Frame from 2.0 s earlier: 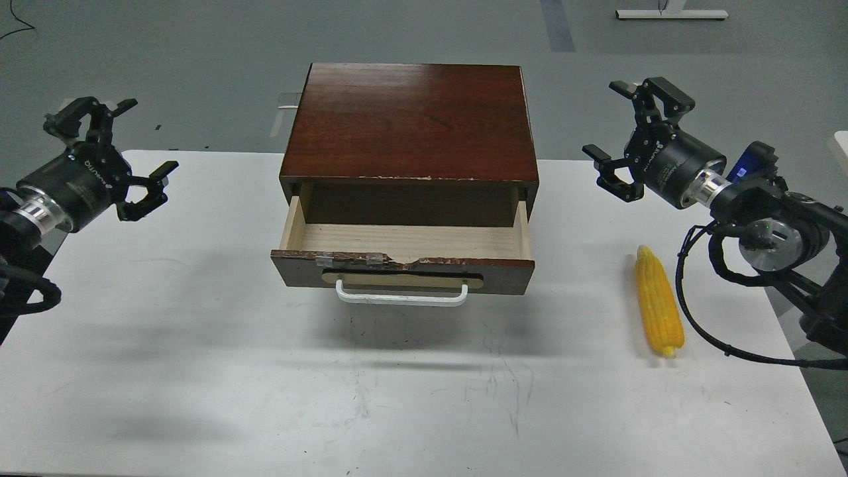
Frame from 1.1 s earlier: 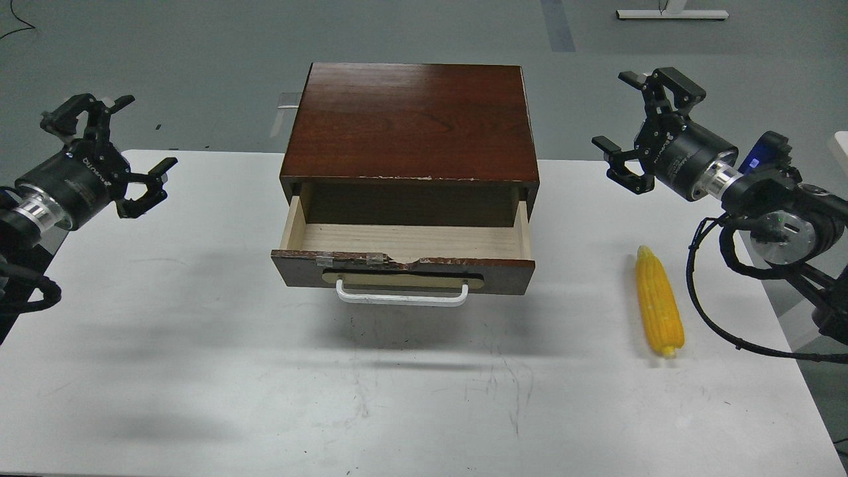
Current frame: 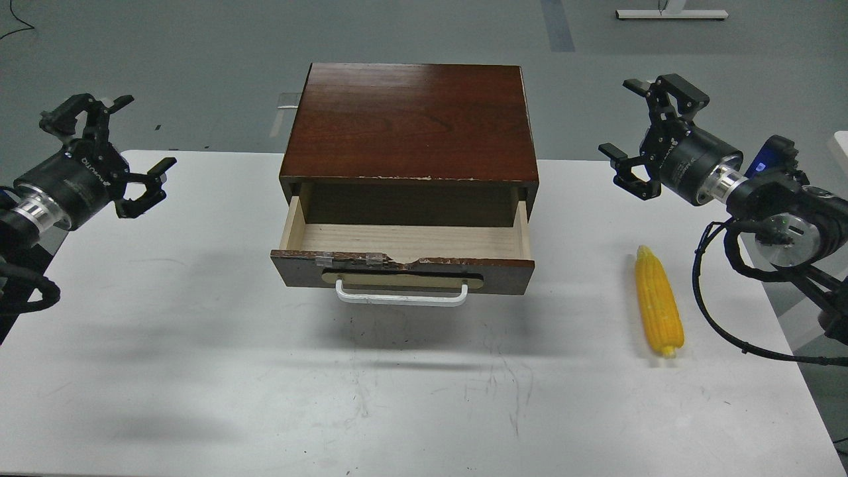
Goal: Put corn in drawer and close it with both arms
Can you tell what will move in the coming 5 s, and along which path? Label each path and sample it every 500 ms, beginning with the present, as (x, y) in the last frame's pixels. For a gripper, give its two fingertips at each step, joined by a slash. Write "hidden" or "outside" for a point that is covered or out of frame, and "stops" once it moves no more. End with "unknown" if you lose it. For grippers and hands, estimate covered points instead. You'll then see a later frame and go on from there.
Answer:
yellow corn cob: (659, 301) (659, 301) (659, 301) (659, 301) (666, 260) (538, 150) (406, 149) (393, 194) (394, 235) stops
robot's left gripper: (122, 93)/(165, 150) (122, 94)/(165, 151) (126, 96)/(168, 152) (127, 95)/(169, 152) (125, 98)/(168, 155) (119, 96)/(162, 153) (89, 85)/(135, 144) (74, 79)/(123, 137) (76, 78)/(125, 136) (43, 68)/(96, 127) outside/(43, 122)
robot's right gripper: (630, 85)/(605, 143) (668, 75)/(669, 124) (661, 221)/(699, 240) (650, 290)/(683, 301) (661, 310)/(661, 310) (594, 74)/(594, 74) (428, 182)/(431, 169) (417, 219)/(432, 158) (401, 161)/(434, 114) outside outside/(744, 71)

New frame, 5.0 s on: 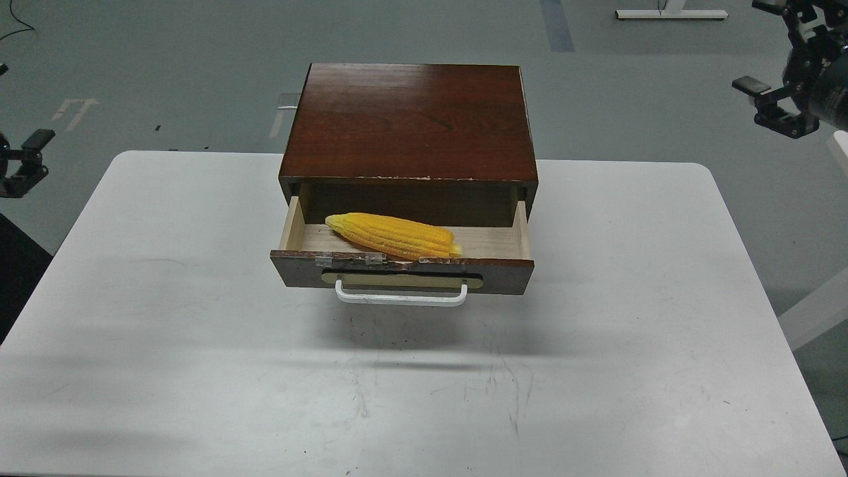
robot's left gripper: outside/(40, 121) outside/(17, 104) (57, 76)/(92, 134) (45, 39)/(80, 101) (149, 27)/(138, 35) (289, 206)/(289, 206) (308, 289)/(308, 289) (366, 331)/(366, 331) (377, 340)/(377, 340) (380, 321)/(380, 321) (388, 299)/(388, 299)
robot's right gripper: (764, 0)/(743, 75) (790, 26)/(750, 100) (716, 54)/(679, 114) (652, 71)/(611, 131) (694, 106)/(654, 160) (708, 124)/(670, 176) (725, 141)/(690, 191) (726, 158)/(695, 208) (720, 160)/(689, 210) (721, 161)/(691, 210) (722, 170)/(693, 219)

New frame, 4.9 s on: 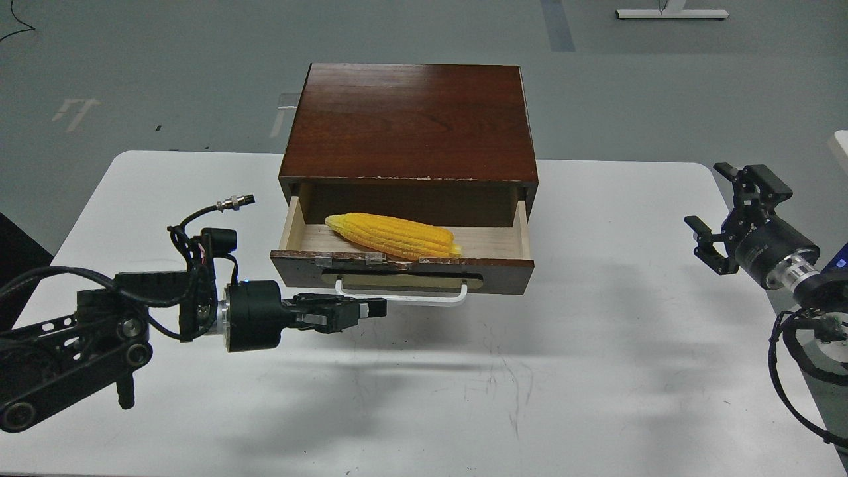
yellow corn cob: (394, 236) (394, 236) (394, 236) (396, 234) (395, 232) (395, 231) (395, 223) (396, 211) (396, 200) hidden hidden
wooden drawer with white handle: (403, 245) (403, 245) (403, 245) (406, 242) (406, 240) (404, 239) (404, 231) (405, 221) (406, 210) (407, 203) (408, 196)
robot's left gripper: (389, 302)/(389, 302) (389, 315)/(389, 315) (388, 310)/(388, 310) (391, 293)/(391, 293) (402, 294)/(402, 294) (394, 303)/(394, 303) (378, 287)/(378, 287) (394, 275)/(394, 275) (395, 258)/(395, 258) (399, 246)/(399, 246) (401, 231)/(401, 231)
robot's right gripper: (721, 168)/(692, 217) (724, 175)/(695, 224) (726, 177)/(697, 225) (727, 180)/(698, 229) (730, 179)/(701, 228) (735, 178)/(706, 227) stops

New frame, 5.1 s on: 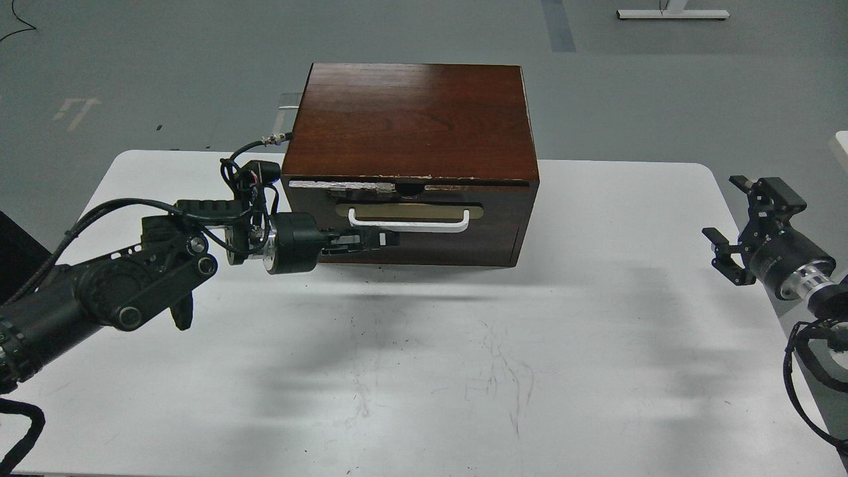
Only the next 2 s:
robot's left gripper: (402, 231)/(402, 231) (408, 235)/(408, 235) (407, 236)/(407, 236) (407, 231)/(407, 231) (400, 231)/(383, 232)

